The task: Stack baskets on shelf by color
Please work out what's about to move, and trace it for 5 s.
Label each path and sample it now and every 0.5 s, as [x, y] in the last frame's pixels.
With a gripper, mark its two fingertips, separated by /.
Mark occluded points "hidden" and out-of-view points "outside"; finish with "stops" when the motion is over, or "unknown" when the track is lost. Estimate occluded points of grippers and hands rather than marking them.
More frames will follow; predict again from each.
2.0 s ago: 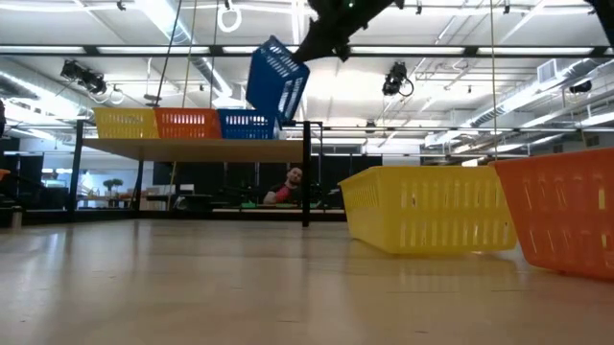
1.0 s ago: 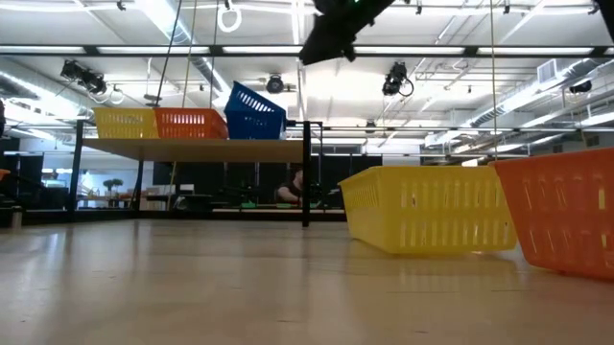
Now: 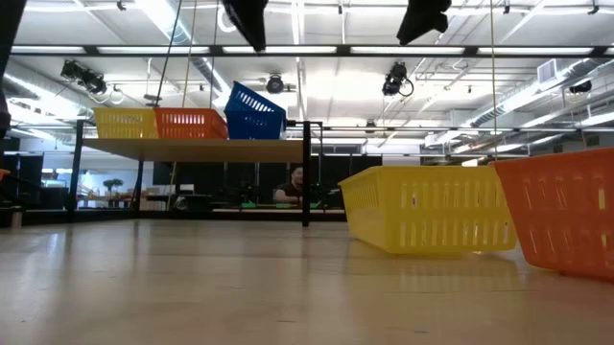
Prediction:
blue plastic basket: [255, 108] [255, 108] [255, 108] [255, 108] [255, 107] [258, 105] [267, 90] [264, 104] [263, 116] stops
robot's left gripper: [258, 53]/[263, 51] [251, 67]/[250, 68] [250, 69]/[245, 72] [249, 90]/[241, 90] [245, 96]/[242, 96] [250, 95]/[250, 95] [259, 78]/[259, 78] [258, 86]/[259, 86] [266, 97]/[267, 96] [269, 97]/[273, 93] [272, 121]/[279, 115]

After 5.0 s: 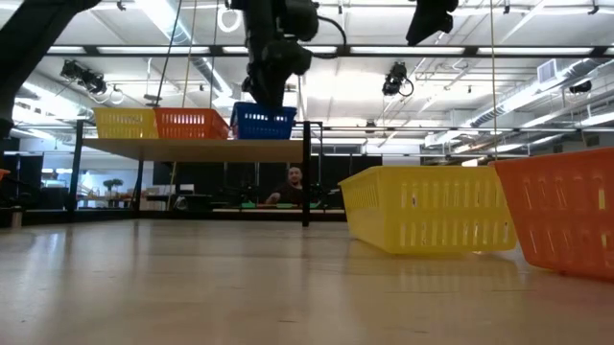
robot's left gripper: [272, 121]/[279, 115] [272, 125]/[273, 124] [272, 125]/[272, 124] [270, 126]/[270, 126] [271, 125]/[270, 125] [262, 96]/[260, 97] [233, 78]/[233, 78] [195, 88]/[195, 87] [188, 104]/[186, 103] [183, 124]/[177, 123] [190, 134]/[184, 132]

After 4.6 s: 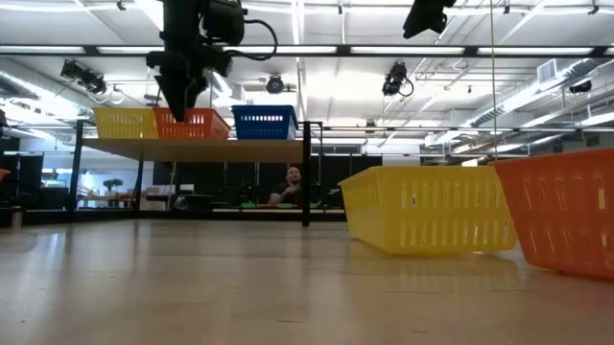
orange plastic basket: [191, 125] [192, 124] [193, 123] [197, 123] [200, 124] stops
robot's left gripper: [187, 125]/[180, 123] [192, 134]/[187, 132] [204, 133]/[201, 133] [208, 133]/[207, 133] [218, 132]/[218, 132] [216, 132]/[216, 132] [223, 112]/[221, 112] [207, 112]/[204, 111] [184, 112]/[181, 111] [169, 103]/[168, 102] [204, 43]/[204, 43]
robot's right gripper: [404, 29]/[405, 37] [405, 29]/[405, 37] [405, 29]/[405, 37] [405, 29]/[405, 37] [404, 29]/[405, 37] [404, 29]/[405, 37] [404, 29]/[405, 37] [406, 30]/[407, 38] [410, 32]/[411, 40] [406, 33]/[409, 42] [420, 44]/[421, 57]

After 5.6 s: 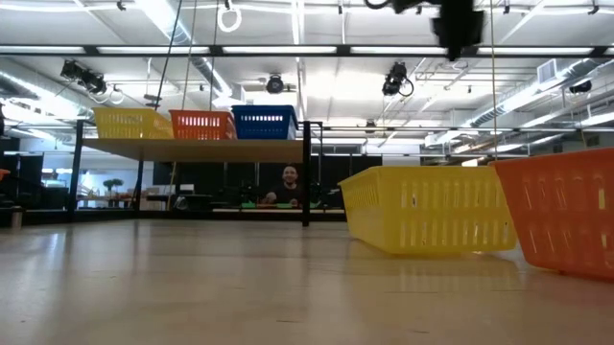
yellow plastic basket: [429, 209] [429, 209] [429, 209] [429, 209] [407, 178] [333, 90] [255, 41] [208, 47] [178, 67] [164, 76] [156, 78]
robot's left gripper: outside outside [418, 17]/outside [423, 155]/[439, 140] [374, 192]/[374, 192] [312, 72]/[312, 71] [216, 32]/[215, 32] [186, 43]/[185, 43] [154, 63]/[154, 63] [140, 71]/[139, 72] [132, 70]/[132, 70]
robot's right gripper: [456, 44]/[458, 62] [524, 11]/[531, 27] outside outside outside outside/[529, 0] outside/[502, 3] outside/[492, 12] [479, 2]/[487, 15] [473, 2]/[479, 15] [471, 5]/[477, 17]

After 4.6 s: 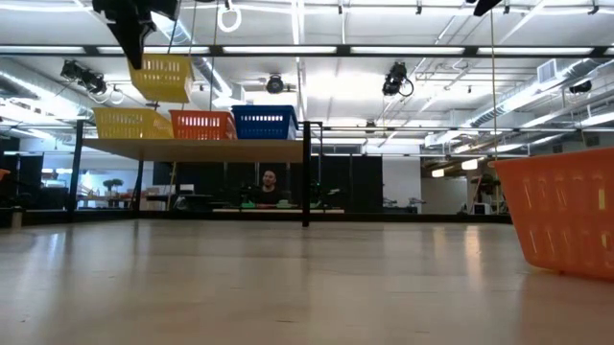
yellow plastic basket: [161, 78] [154, 78] [151, 82] [134, 108] [137, 108] [138, 112] [136, 119] stops
robot's left gripper: [139, 71]/[138, 71] [129, 71]/[129, 71] [123, 75]/[123, 75] [106, 100]/[105, 100] [112, 101]/[110, 100] [118, 101]/[112, 100] [111, 88]/[106, 88] [142, 64]/[143, 57] outside outside outside
robot's right gripper: [471, 4]/[478, 16] [471, 5]/[477, 16] [468, 4]/[475, 16] [471, 3]/[477, 16] [470, 4]/[476, 16] [470, 4]/[477, 16] [475, 8]/[481, 19] outside/[467, 7] outside/[542, 4] outside [589, 22]/[601, 46]

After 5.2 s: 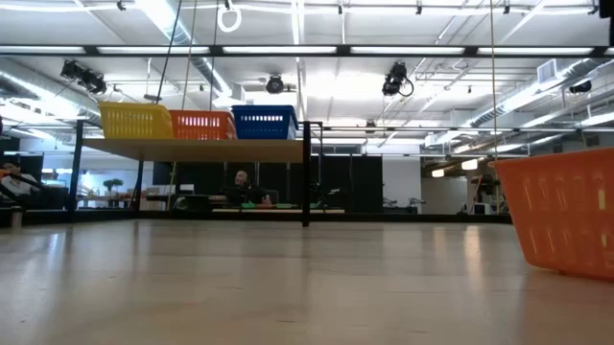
robot's right gripper: [612, 17]/outside outside outside outside outside outside outside outside outside/[479, 1] outside/[471, 5] outside/[470, 6]

